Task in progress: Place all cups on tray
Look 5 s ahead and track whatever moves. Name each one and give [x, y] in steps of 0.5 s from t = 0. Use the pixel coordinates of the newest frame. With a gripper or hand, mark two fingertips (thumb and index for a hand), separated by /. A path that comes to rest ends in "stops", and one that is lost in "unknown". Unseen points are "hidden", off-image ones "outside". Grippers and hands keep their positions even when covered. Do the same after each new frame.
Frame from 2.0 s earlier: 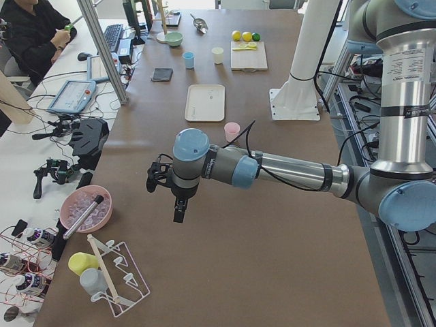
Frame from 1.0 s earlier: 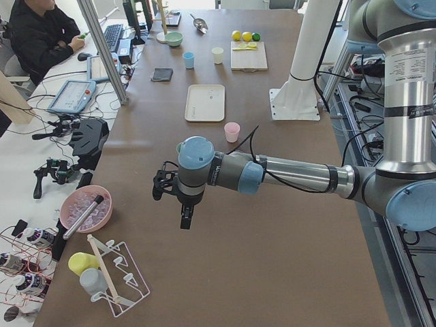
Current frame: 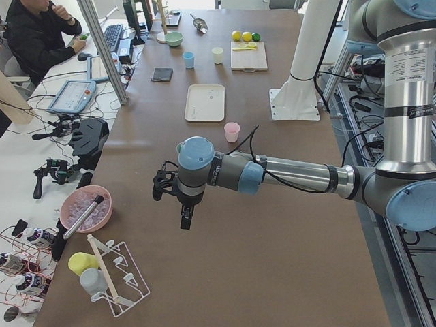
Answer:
robot's left gripper: [185, 225]/[189, 201] [185, 225]/[189, 201] [185, 225]/[189, 201] [185, 224]/[188, 200] [183, 223]/[187, 199] [178, 219]/[183, 196] [174, 219]/[181, 196] [173, 218]/[180, 196] stops
robot's right gripper: [221, 5]/[222, 0] [221, 5]/[222, 0] [221, 5]/[222, 0] [221, 5]/[222, 0] [220, 4]/outside [215, 10]/[215, 5] [209, 21]/[210, 16] [209, 38]/[209, 32] [215, 45]/[216, 39] [219, 50]/[219, 43] [219, 52]/[219, 46]

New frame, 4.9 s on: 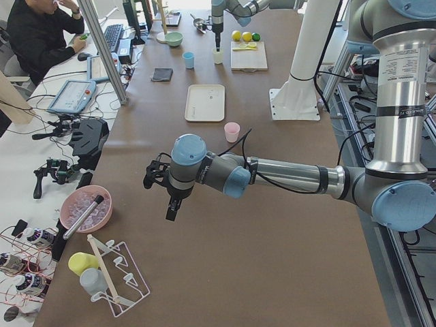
cream cup: [217, 55] [217, 55] [216, 55] [215, 61] [215, 66] [214, 72] [214, 78] [214, 84] stops
hand on the right: [59, 4]/[55, 1] [59, 4]/[55, 1] [59, 4]/[55, 1] [61, 5]/[58, 1] [63, 5]/[60, 1] [59, 10]/[56, 7] [52, 17]/[50, 17] [46, 24]/[44, 27] [48, 32]/[47, 36] [56, 41]/[54, 45] [57, 44]/[56, 47]
robot's left gripper: [171, 216]/[179, 194] [171, 215]/[178, 193] [168, 212]/[176, 190] [172, 188]/[177, 167] [195, 160]/[196, 141] [211, 148]/[211, 131] [220, 144]/[219, 128] [223, 143]/[222, 127] [224, 143]/[224, 127] [231, 143]/[230, 128] [232, 141]/[231, 127]
robot's right gripper: [219, 52]/[219, 45] [218, 53]/[219, 51] [217, 51]/[217, 50] [215, 50]/[215, 50] [216, 61]/[216, 61] [217, 71]/[217, 71] [217, 76]/[217, 76] [217, 82]/[217, 81] [216, 84]/[216, 83] [213, 80]/[215, 75] [212, 69]/[215, 62]

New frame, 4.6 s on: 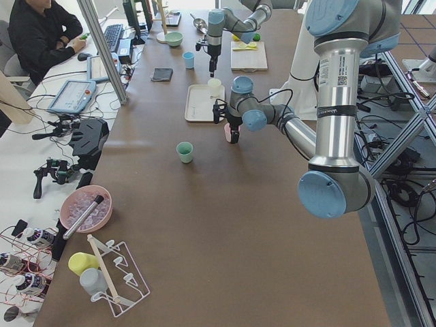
pink cup: [232, 131] [232, 131] [232, 131] [228, 123] [224, 113] [220, 104] [215, 101] [216, 102] [217, 104] [217, 106] [217, 108]
robot's left gripper: [232, 143]/[231, 128] [231, 141]/[231, 127] [233, 142]/[232, 131] [233, 136]/[233, 134] [226, 127]/[226, 127] [220, 108]/[220, 107] [216, 105]/[216, 104] [214, 106]/[214, 106] [217, 108]/[217, 108] [218, 109]/[218, 108] [217, 109]/[216, 102]
robot's right gripper: [213, 77]/[215, 70] [212, 67]/[215, 61] [209, 61]/[213, 54] [207, 54]/[211, 48] [204, 49]/[208, 43] [201, 42]/[203, 35] [195, 40]/[196, 32] [187, 43]/[188, 36] [187, 44]/[188, 37] [188, 46]/[189, 39] [190, 50]/[191, 43]

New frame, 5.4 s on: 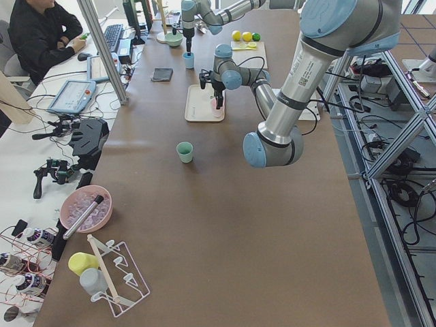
blue cup: [189, 60] [189, 58] [190, 55] [190, 56] [191, 65] [192, 72] [193, 79] [193, 85] stops
robot's left gripper: [218, 109]/[216, 97] [216, 108]/[215, 96] [213, 105]/[211, 93] [207, 104]/[206, 92] [200, 107]/[199, 94] [184, 119]/[187, 106] [174, 137]/[179, 124] [172, 146]/[177, 132] [169, 157]/[175, 143] [177, 159]/[181, 145] [182, 159]/[186, 147]
robot's right gripper: [190, 56]/[191, 48] [192, 59]/[192, 53] [191, 55]/[191, 55] [192, 51]/[192, 50] [193, 61]/[193, 61] [196, 73]/[196, 73] [198, 80]/[198, 80] [198, 82]/[198, 82] [194, 80]/[196, 74] [188, 69]/[193, 62] [185, 58]/[191, 52]

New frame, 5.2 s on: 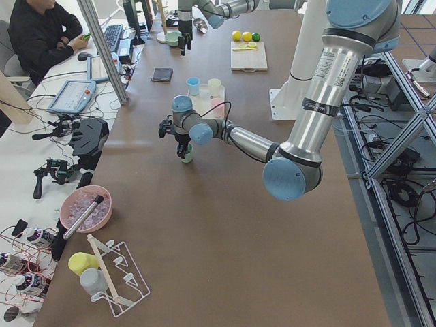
green cup: [185, 152] [186, 134] [188, 115] [190, 106] [193, 105] [194, 105] [193, 108] [193, 108] hidden hidden hidden
robot's left gripper: [183, 158]/[186, 149] [183, 150]/[184, 150] [184, 125]/[185, 125] [194, 106]/[194, 105] [196, 107]/[196, 107] [194, 111]/[194, 110] [194, 112]/[194, 111] [186, 111]/[187, 98] [174, 114]/[178, 100] [152, 151]/[160, 134] [141, 211]/[147, 190]
robot's right gripper: [184, 56]/[190, 50] [184, 53]/[190, 47] [187, 45]/[192, 39] [190, 36]/[193, 30] [194, 30]/[196, 24] [197, 26]/[198, 20] [197, 25]/[199, 19] [205, 17]/[205, 11] [217, 11]/[216, 5] [222, 7]/[222, 2] [222, 5]/outside

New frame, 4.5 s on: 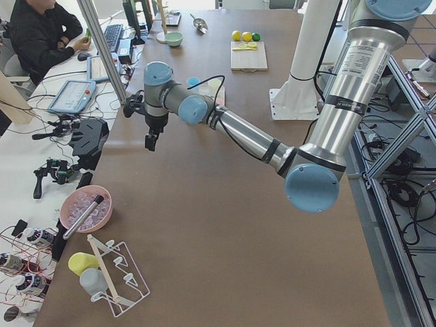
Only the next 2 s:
robot's left gripper: [153, 150]/[161, 133] [141, 210]/[147, 189] [159, 238]/[161, 213] [182, 239]/[181, 214] [183, 240]/[182, 215]

